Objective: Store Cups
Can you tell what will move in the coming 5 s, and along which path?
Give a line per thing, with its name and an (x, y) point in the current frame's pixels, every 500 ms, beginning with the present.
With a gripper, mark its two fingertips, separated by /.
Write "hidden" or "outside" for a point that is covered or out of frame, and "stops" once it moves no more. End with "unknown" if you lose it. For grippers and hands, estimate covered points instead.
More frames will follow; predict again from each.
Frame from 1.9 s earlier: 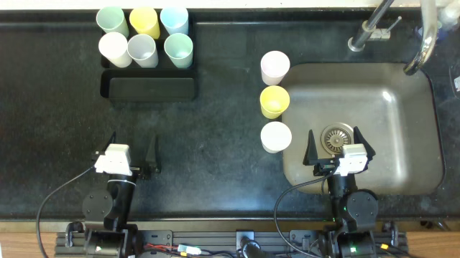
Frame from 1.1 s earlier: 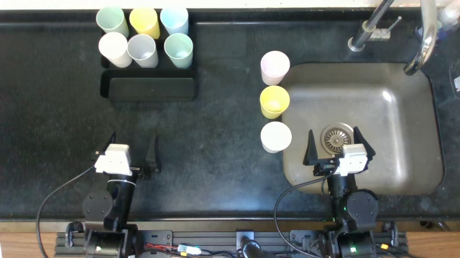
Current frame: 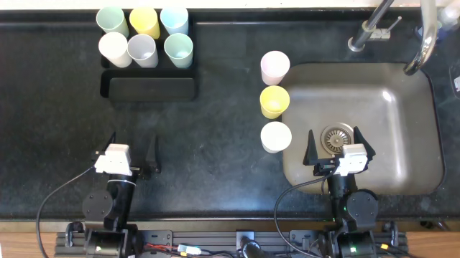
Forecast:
pink cup: (275, 67) (275, 67) (275, 67) (275, 67) (275, 67) (273, 67) (272, 67) (268, 66) (122, 39) (96, 68) (104, 70)
left gripper: (115, 131)/(156, 133) (115, 131)/(156, 133) (114, 113)/(157, 116) (145, 52)/(185, 63) (212, 34)/(246, 49) (247, 50)/(271, 62) (253, 57)/(267, 64) (254, 61)/(260, 64) (106, 34)/(113, 36) (83, 66)/(89, 67) (90, 68)/(97, 69)

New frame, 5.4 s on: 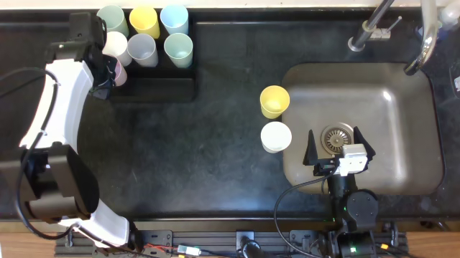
yellow cup: (275, 102) (275, 102) (275, 102) (275, 102) (275, 102) (273, 102) (271, 103) (233, 62) (154, 71) (138, 74) (141, 77)
left gripper: (96, 70)/(103, 71) (95, 73)/(107, 74) (93, 75)/(112, 78) (147, 76)/(171, 83) (239, 75)/(266, 89) (248, 87)/(264, 96) (257, 99)/(263, 102) (218, 58)/(224, 61) (141, 68)/(146, 70) (124, 71)/(130, 72) (128, 74)/(133, 76)

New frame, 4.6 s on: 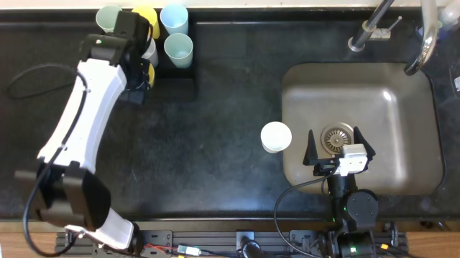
left gripper: (124, 71)/(129, 72) (129, 75)/(134, 77) (129, 76)/(134, 78) (127, 76)/(138, 79) (115, 59)/(141, 63) (93, 17)/(133, 19) (93, 38)/(136, 40) (106, 101)/(148, 103) (113, 127)/(155, 131) (116, 129)/(158, 133) (119, 130)/(160, 135)

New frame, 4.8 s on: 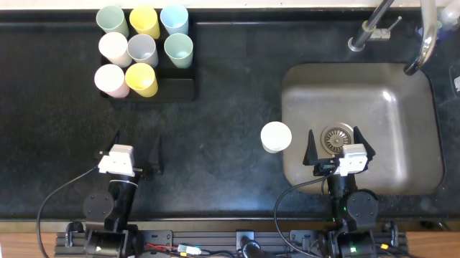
white cup: (276, 137) (276, 137) (276, 137) (276, 137) (276, 137) (273, 129) (267, 116) (246, 100) (201, 78) (184, 78) (184, 82)
right gripper: (310, 129)/(356, 126) (314, 122)/(360, 118) (318, 114)/(365, 111) (300, 126)/(344, 124) (283, 137)/(321, 134) (279, 130)/(305, 126) (275, 116)/(289, 113) (255, 100)/(261, 98) (210, 79)/(216, 77) (192, 78)/(198, 76) (191, 82)/(197, 79)

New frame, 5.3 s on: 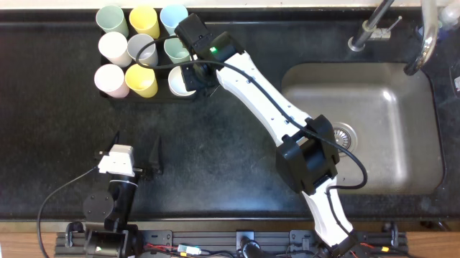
right gripper: (190, 81)/(195, 78) (190, 82)/(196, 79) (189, 82)/(197, 78) (197, 82)/(214, 72) (246, 70)/(272, 52) (295, 57)/(331, 33) (309, 84)/(350, 67) (314, 120)/(360, 115) (309, 129)/(353, 127) stops

